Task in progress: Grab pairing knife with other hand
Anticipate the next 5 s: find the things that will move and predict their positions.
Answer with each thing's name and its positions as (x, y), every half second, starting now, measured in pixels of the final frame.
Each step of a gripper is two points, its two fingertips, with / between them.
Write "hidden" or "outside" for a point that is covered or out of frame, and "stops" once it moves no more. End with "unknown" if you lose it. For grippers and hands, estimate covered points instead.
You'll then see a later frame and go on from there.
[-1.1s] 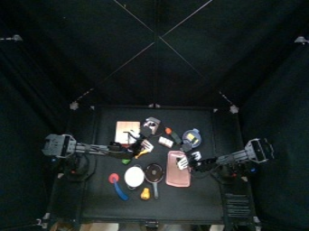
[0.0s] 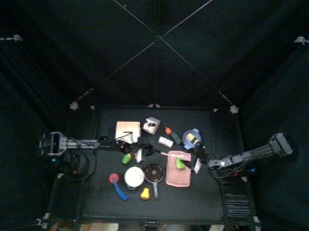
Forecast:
paring knife: (168, 154) (171, 156) (170, 151) (171, 155) (171, 158) (173, 159) (174, 158) stops
left gripper: (161, 153)/(161, 152) (166, 156)/(166, 154) (167, 151)/(167, 150) (167, 155)/(167, 154) (169, 159)/(169, 157) (171, 159)/(171, 158) (172, 158)/(172, 157) stops
right gripper: (180, 161)/(186, 151) (182, 162)/(187, 151) (183, 162)/(188, 151) (184, 163)/(188, 153) (184, 164)/(188, 154) (184, 165)/(187, 156) (184, 165)/(186, 158) (183, 164)/(185, 160) stops

